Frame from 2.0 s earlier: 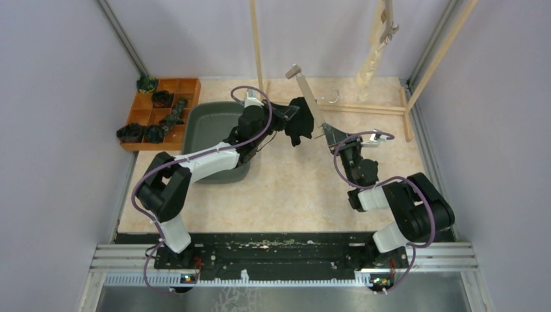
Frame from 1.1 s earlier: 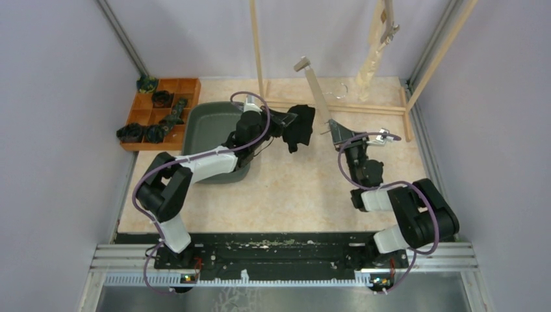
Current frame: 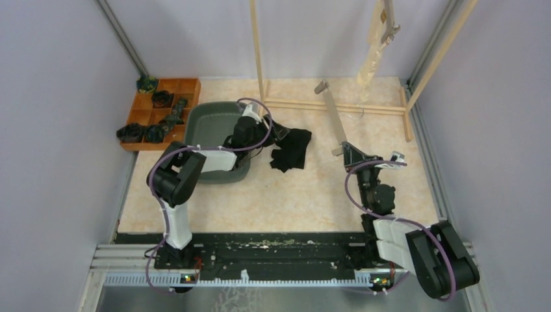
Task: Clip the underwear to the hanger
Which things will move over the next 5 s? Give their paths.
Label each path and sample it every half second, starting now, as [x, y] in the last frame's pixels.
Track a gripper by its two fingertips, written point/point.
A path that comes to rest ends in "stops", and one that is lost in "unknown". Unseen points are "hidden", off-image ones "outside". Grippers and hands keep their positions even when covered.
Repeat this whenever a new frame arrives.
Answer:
black underwear: [292, 149] [292, 149] [292, 150] [291, 149] [286, 142] [284, 141] [283, 137] stops
beige wooden clip hanger: [334, 117] [336, 120] [339, 125] [339, 127] [339, 127] [339, 127] [340, 125] [341, 123] [342, 122] stops
robot's left gripper: [279, 134]/[288, 130] [282, 122]/[295, 125] [287, 139]/[302, 147] [285, 143]/[292, 147] [274, 131]/[279, 133] [261, 122]/[280, 132] [285, 134]/[295, 154] [287, 150]/[291, 168] [283, 147]/[286, 164] [288, 147]/[289, 161] [289, 155]/[290, 160]
robot's right gripper: [346, 142]/[347, 142] [349, 145]/[350, 145] [351, 149]/[352, 149] [351, 149]/[352, 150] [350, 150]/[352, 150] [350, 150]/[352, 150] [351, 148]/[352, 149] [352, 148]/[353, 148] [354, 147]/[355, 148] stops

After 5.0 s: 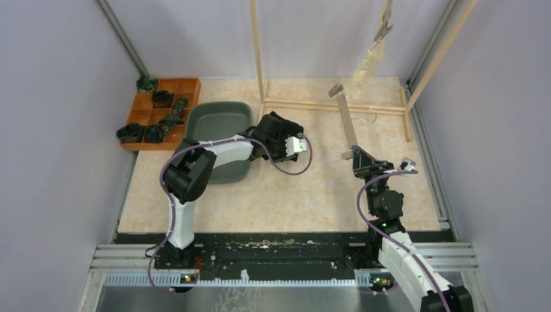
black underwear: [282, 135] [282, 135] [285, 139] [287, 140] [295, 146] [297, 149] stops
beige wooden clip hanger: [346, 121] [344, 123] [336, 126] [332, 131] [327, 137] [326, 136] [325, 142] stops
robot's left gripper: [289, 155]/[290, 160] [291, 158]/[291, 158] [296, 162]/[296, 162] [303, 158]/[303, 158] [310, 161]/[310, 161] [312, 168]/[312, 168] [314, 170]/[314, 170] [314, 171]/[314, 171] [312, 174]/[312, 174] [315, 173]/[315, 173] [316, 172]/[316, 172]
robot's right gripper: [357, 146]/[358, 147] [355, 147]/[356, 148] [349, 148]/[349, 148] [345, 151]/[345, 152] [339, 154]/[340, 155] [339, 153]/[339, 154] [336, 161]/[336, 162] stops

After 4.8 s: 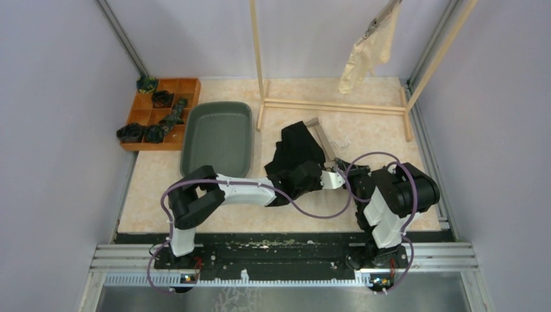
black underwear: [296, 151] [296, 151] [297, 152] [298, 153] [298, 153] [298, 153] [300, 153] [308, 159] [318, 172] stops
beige wooden clip hanger: [325, 141] [324, 141] [324, 141] [324, 141] [324, 141] [325, 142] [326, 142] [330, 141] [342, 156] stops
robot's left gripper: [316, 173]/[316, 173] [317, 172]/[317, 172] [320, 172]/[320, 172] [323, 174]/[323, 174] [323, 174]/[323, 174] [324, 174]/[324, 174] [322, 170]/[326, 178] [300, 150]/[319, 169] [292, 147]/[314, 161] [293, 147]/[312, 157] [302, 163]/[318, 170]
robot's right gripper: [336, 159]/[336, 161] [336, 160]/[336, 161] [336, 160]/[336, 161] [336, 160]/[336, 162] [336, 160]/[336, 162] [335, 158]/[336, 164] [340, 148]/[340, 161] [343, 143]/[346, 155] [362, 150]/[371, 164] [354, 155]/[370, 169] [343, 149]/[364, 158]

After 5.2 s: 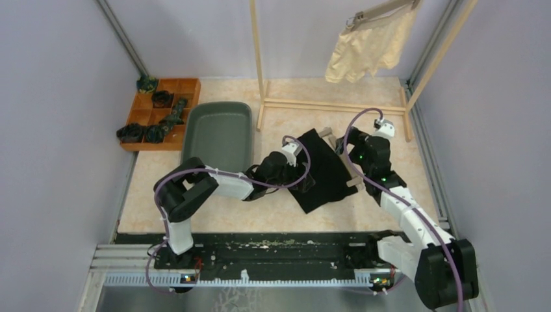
black underwear: [319, 172] [312, 174] [297, 177] [297, 177] [297, 177] [296, 177] [294, 177] [292, 176] [287, 178] stops
beige wooden clip hanger: [343, 157] [339, 159] [331, 164] [331, 164] [331, 164] [329, 164] [328, 164] [325, 156] [319, 159] [315, 164] [316, 165]
robot's left gripper: [299, 175]/[315, 182] [295, 180]/[310, 185] [276, 180]/[291, 183] [271, 161]/[288, 165] [269, 156]/[286, 159] [284, 160]/[297, 164] [290, 163]/[303, 167] [302, 172]/[312, 176] [309, 172]/[317, 177] [315, 171]/[321, 176] [318, 174]/[319, 175]
robot's right gripper: [338, 140]/[360, 149] [332, 134]/[354, 139] [324, 134]/[346, 135] [316, 140]/[337, 140] [319, 144]/[336, 144] [320, 146]/[334, 146] [321, 148]/[330, 148] [324, 143]/[328, 143] [318, 144]/[323, 144] [313, 146]/[317, 147] [314, 146]/[318, 147]

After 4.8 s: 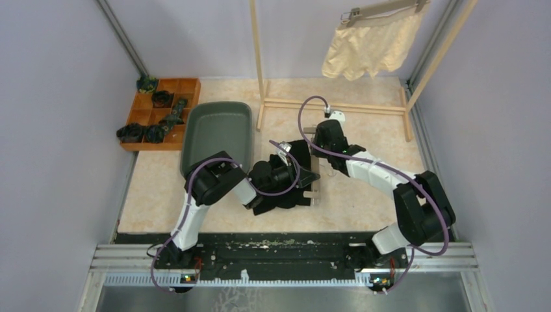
beige wooden clip hanger: [315, 165] [317, 165] [317, 168] [317, 175] [317, 179] [318, 180] [319, 181] [319, 181] [320, 182] stops
robot's left gripper: [317, 173]/[320, 176] [317, 176]/[317, 176] [316, 181]/[316, 181] [316, 188]/[316, 188] [316, 192]/[316, 192] [316, 193]/[316, 193] [317, 194]/[317, 194] [317, 194]/[317, 194] [317, 194]/[317, 194] [311, 180]/[315, 184] [310, 147]/[320, 154]
robot's right gripper: [313, 146]/[318, 147] [316, 147]/[322, 148] [326, 148]/[341, 152] [329, 149]/[339, 153] [328, 147]/[336, 150] [327, 147]/[334, 149] [328, 144]/[331, 145] [328, 144]/[332, 145] [330, 144]/[331, 144] [333, 144]/[333, 144] [334, 150]/[335, 151]

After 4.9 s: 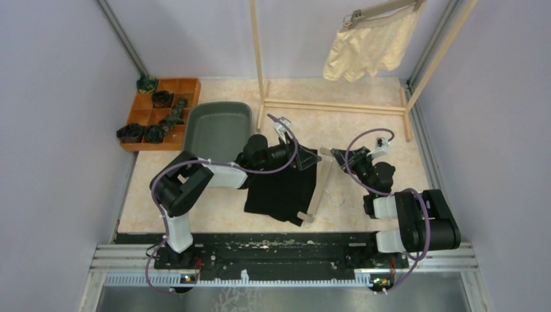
beige wooden clip hanger: [320, 185] [320, 187] [320, 189] [320, 189] [321, 189] [321, 190] [322, 191] [322, 192] [324, 192] stops
robot's left gripper: [311, 151]/[320, 157] [293, 150]/[307, 155] [289, 146]/[303, 152] [295, 150]/[307, 158] [305, 157]/[306, 157] [305, 151]/[305, 151] [307, 151]/[307, 151] [296, 143]/[307, 152] [308, 141]/[316, 155] [314, 148]/[320, 162] [319, 141]/[324, 154]
robot's right gripper: [334, 150]/[335, 150] [333, 152]/[334, 153] [334, 153]/[334, 153] [334, 153]/[334, 153] [335, 153]/[335, 153] [336, 154]/[336, 154] [334, 155]/[335, 155] [334, 154]/[335, 155] [339, 156]/[340, 156] [346, 155]/[347, 155] [346, 158]/[346, 158]

